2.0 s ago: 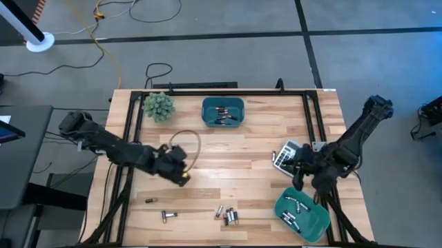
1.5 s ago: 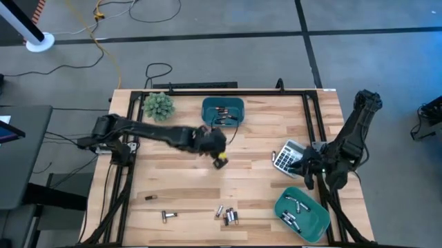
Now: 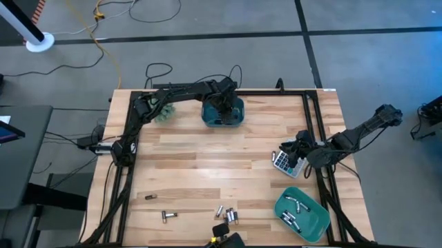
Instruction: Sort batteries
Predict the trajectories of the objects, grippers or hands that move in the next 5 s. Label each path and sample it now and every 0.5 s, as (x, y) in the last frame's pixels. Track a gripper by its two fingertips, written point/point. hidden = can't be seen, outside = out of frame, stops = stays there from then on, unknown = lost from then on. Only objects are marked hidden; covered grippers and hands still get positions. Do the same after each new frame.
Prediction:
robot's left gripper: (230, 110)/(231, 113) (229, 103)/(230, 105) (214, 122)/(215, 125) (182, 165)/(184, 168) (162, 180)/(164, 183) (151, 186)/(154, 193) (151, 192)/(153, 198) (151, 193)/(151, 194) (152, 194)/(153, 196) (176, 175)/(177, 176) (205, 133)/(206, 134)

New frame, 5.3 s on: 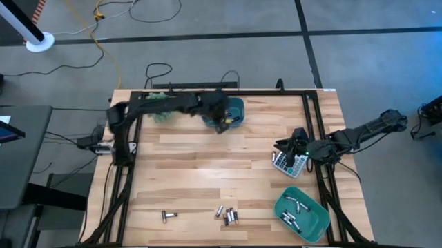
robot's left gripper: (223, 115)/(223, 117) (227, 111)/(228, 113) (227, 110)/(228, 114) (225, 109)/(227, 113) (223, 106)/(225, 110) (228, 153)/(230, 158) (212, 173)/(215, 177) (191, 168)/(192, 173) (172, 146)/(173, 151) (164, 136)/(167, 140) (164, 136)/(167, 141)
robot's right gripper: (274, 145)/(276, 141) (273, 140)/(276, 137) (273, 134)/(276, 132) (273, 134)/(276, 132) (273, 134)/(276, 132) (270, 142)/(274, 135) (264, 151)/(269, 144) (263, 153)/(271, 149) (268, 155)/(278, 152) (266, 159)/(274, 157) (268, 158)/(269, 158)

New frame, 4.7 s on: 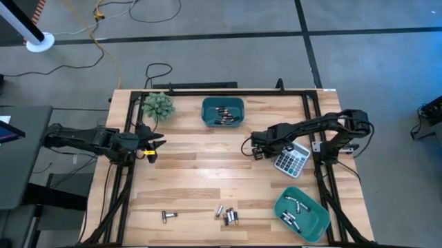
silver battery: (274, 156) hidden hidden hidden hidden hidden hidden hidden hidden (291, 211) (291, 211)
robot's left gripper: (164, 136)/(167, 140) (167, 138)/(169, 143) (170, 148)/(170, 154) stops
robot's right gripper: (268, 159)/(272, 158) (267, 159)/(268, 159) (269, 163)/(270, 163) (287, 174)/(288, 173) (293, 205)/(294, 205) (290, 208)/(291, 208) (288, 210)/(292, 209) (289, 210)/(295, 209) (269, 193)/(274, 191) (234, 191)/(235, 185) (221, 200)/(217, 194)

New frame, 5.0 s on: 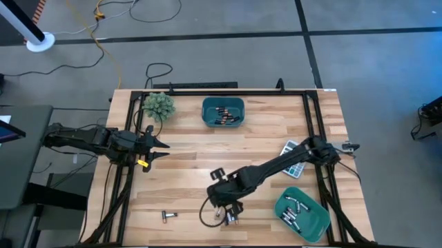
silver battery: (232, 214) hidden hidden hidden hidden hidden (239, 214) stops
black and copper battery: (236, 218) hidden hidden hidden hidden hidden (244, 216) (250, 216) (254, 216) (258, 216) (260, 215)
robot's right gripper: (221, 200)/(217, 194) (224, 210)/(218, 202) (221, 212)/(216, 206) (220, 213)/(216, 207) (222, 217)/(218, 211) (223, 214)/(219, 208) (223, 204)/(223, 203) (247, 184)/(247, 184) (290, 195)/(290, 195) (291, 207)/(291, 207) (292, 205)/(292, 205)

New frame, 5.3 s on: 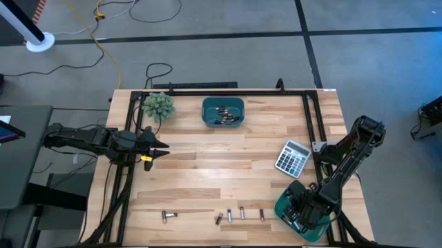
robot's left gripper: (170, 147)/(170, 152) (172, 144)/(173, 149) (184, 151)/(184, 157) (175, 156)/(178, 161) (167, 158)/(171, 162) (159, 176)/(165, 178) (173, 206)/(178, 207) (163, 216)/(169, 218) (162, 217)/(168, 219) (160, 217)/(166, 219) (158, 218)/(163, 220)
robot's right gripper: (292, 203)/(295, 201) (293, 205)/(297, 201) (292, 205)/(298, 200) (291, 208)/(296, 203) (295, 209)/(302, 205) (294, 182)/(299, 175) (293, 167)/(295, 160) (293, 165)/(294, 158) (291, 167)/(292, 161) (288, 165)/(290, 158) (287, 165)/(289, 158)

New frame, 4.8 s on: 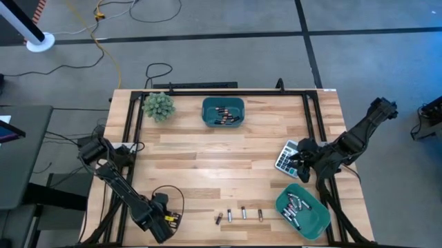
robot's left gripper: (159, 219)/(164, 220) (158, 220)/(159, 221) (151, 202)/(153, 203) (192, 141)/(193, 142) (209, 102)/(210, 103) (217, 113)/(217, 114) (215, 114)/(216, 118) (218, 106)/(220, 109) (225, 123)/(227, 128) (225, 166)/(227, 172) (199, 175)/(201, 181)
robot's right gripper: (287, 165)/(289, 158) (287, 165)/(289, 158) (287, 165)/(289, 158) (285, 160)/(288, 153) (280, 145)/(286, 141) (273, 138)/(279, 136) (272, 139)/(278, 136) (273, 139)/(279, 136) (270, 144)/(276, 141) (262, 158)/(267, 153) (238, 169)/(244, 164)

